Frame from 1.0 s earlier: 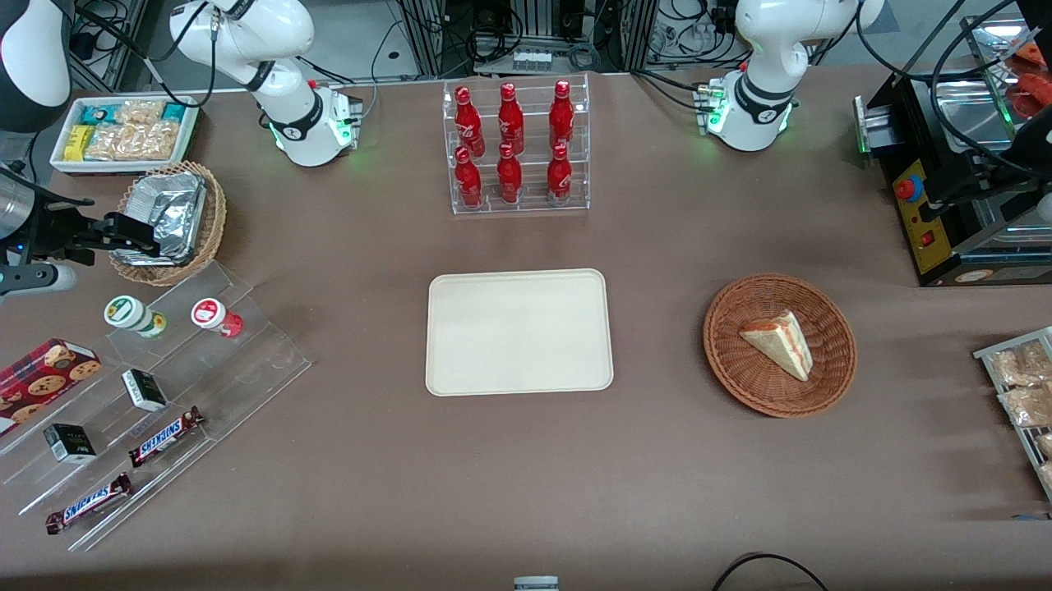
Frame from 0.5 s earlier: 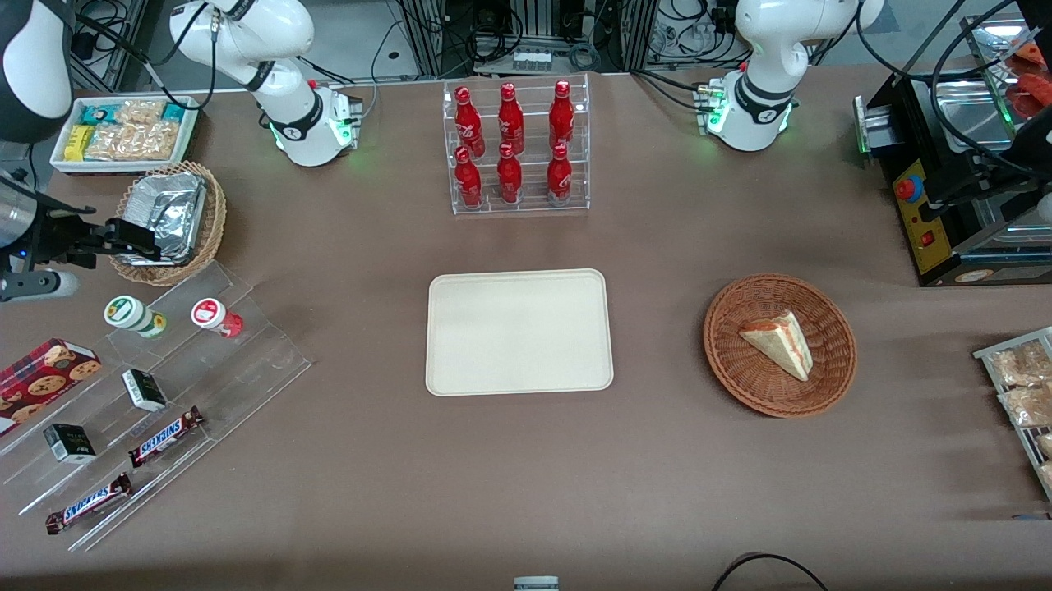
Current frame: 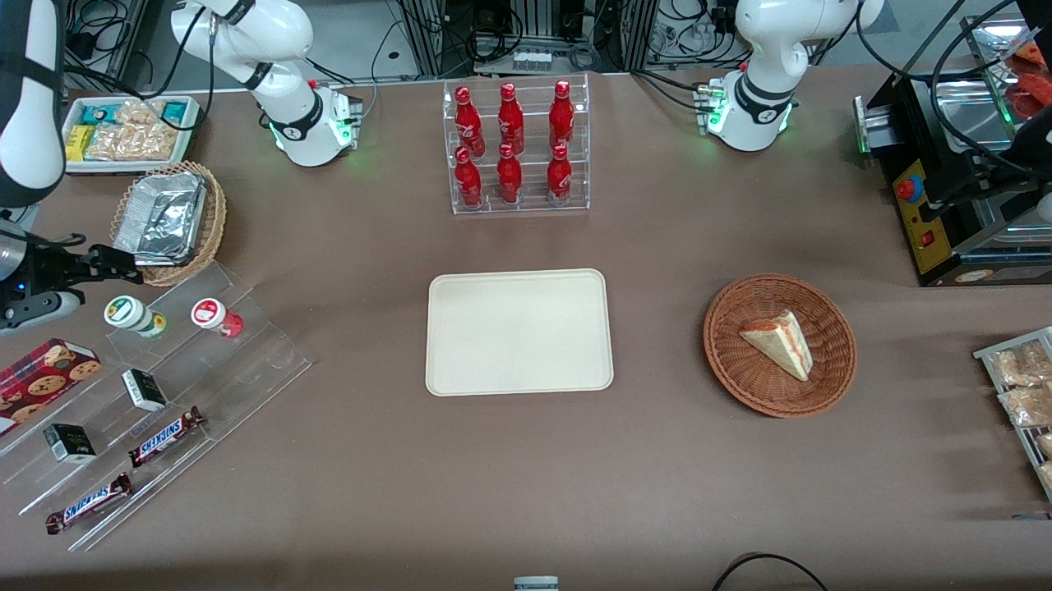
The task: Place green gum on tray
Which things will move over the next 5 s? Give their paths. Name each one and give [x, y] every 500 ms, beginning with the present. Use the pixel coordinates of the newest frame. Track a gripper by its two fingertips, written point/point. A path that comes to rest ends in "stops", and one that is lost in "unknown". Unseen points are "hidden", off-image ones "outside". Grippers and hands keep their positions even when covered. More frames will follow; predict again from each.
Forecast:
green-lidded gum bottle: [135, 315] [135, 315] [135, 315] [135, 315] [135, 315] [154, 324] [238, 328] [331, 331] [416, 334] hidden hidden
gripper: [85, 299]/[138, 280] [81, 320]/[127, 285] [90, 330]/[134, 296] [106, 334]/[148, 302] [119, 329]/[144, 308] [128, 338]/[155, 316] [216, 339]/[245, 320] [313, 333]/[343, 322] [396, 330]/[426, 326] [461, 333]/[490, 334] [490, 338]/[517, 340]

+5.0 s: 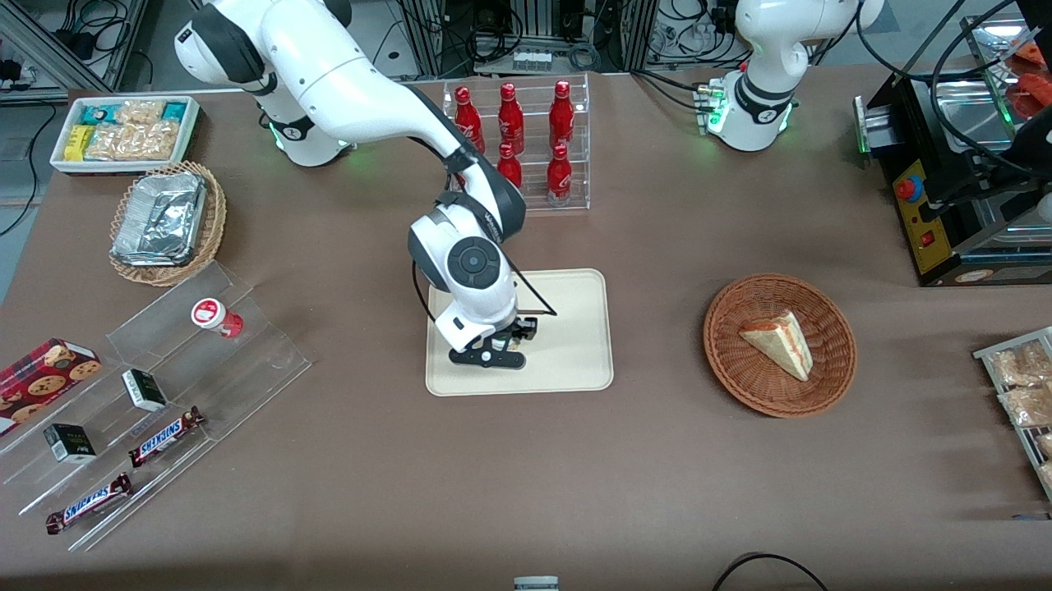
gripper: [490, 338]/[518, 340] [499, 332]/[526, 334] [500, 330]/[528, 332] [492, 328]/[534, 332] [494, 331]/[536, 333] [481, 321]/[527, 318] [433, 308]/[482, 299] [347, 321]/[398, 305] [253, 337]/[304, 325] [178, 338]/[230, 333] [130, 308]/[185, 302]

